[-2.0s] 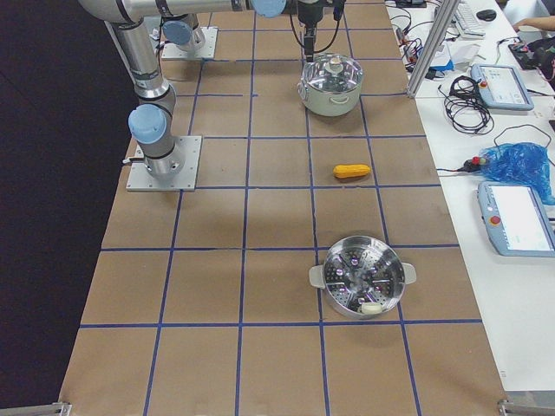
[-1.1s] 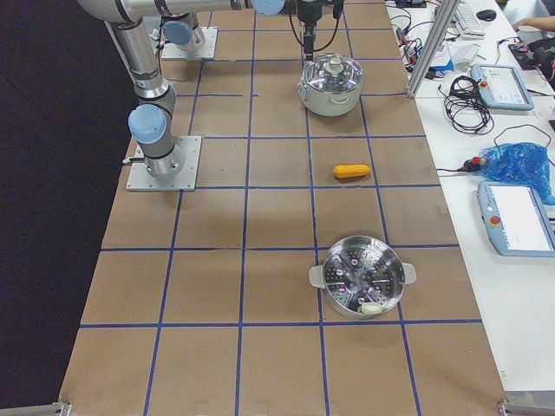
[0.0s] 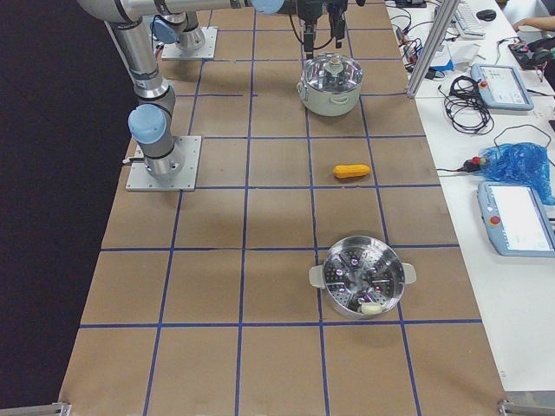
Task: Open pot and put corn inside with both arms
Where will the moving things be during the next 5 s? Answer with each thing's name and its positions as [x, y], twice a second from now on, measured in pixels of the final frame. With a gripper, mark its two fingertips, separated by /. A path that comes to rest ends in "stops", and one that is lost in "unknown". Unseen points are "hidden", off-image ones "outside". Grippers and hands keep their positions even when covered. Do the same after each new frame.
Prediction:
glass pot lid: [333, 71] [333, 71] [333, 71] [334, 65] [336, 55] [335, 48] [334, 40] [333, 37] [332, 42] stops
right gripper: [339, 48]/[339, 42] [337, 55]/[337, 50] [336, 63]/[336, 58] [335, 60]/[335, 56] [336, 49]/[336, 45] [336, 42]/[336, 38] [336, 35]/[336, 30] [335, 30]/[335, 25] [334, 30]/[334, 25] outside outside

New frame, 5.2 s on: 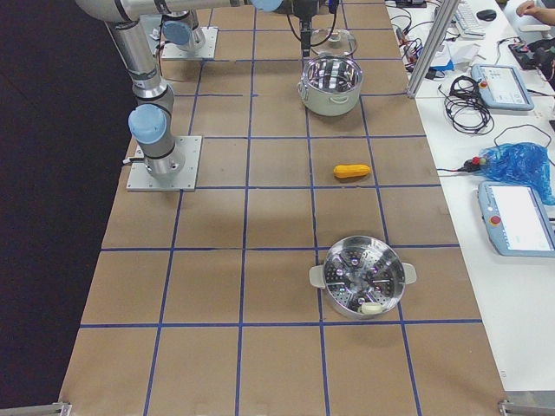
yellow corn cob: [351, 171] [351, 171] [351, 171] [351, 171] [351, 171] [350, 147] [349, 118] [346, 92] [337, 73] [334, 78] [333, 83]
left gripper: [305, 56]/[305, 50] [305, 59]/[305, 53] [313, 75]/[313, 69] [333, 119]/[332, 112] [354, 162]/[352, 154] [355, 149]/[354, 142] [352, 122]/[351, 115] [347, 97]/[347, 91] [338, 78]/[338, 72] [335, 82]/[335, 77] [335, 87]/[335, 81]

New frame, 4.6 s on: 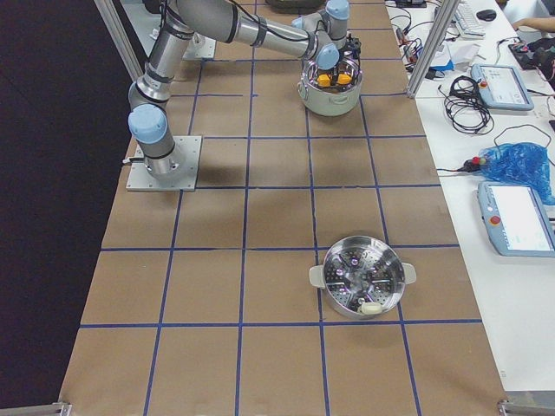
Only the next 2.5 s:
left gripper: [335, 84]/[335, 79] [335, 88]/[335, 82] [322, 71]/[322, 65] [311, 64]/[311, 57] [300, 60]/[300, 54] [292, 58]/[292, 52]

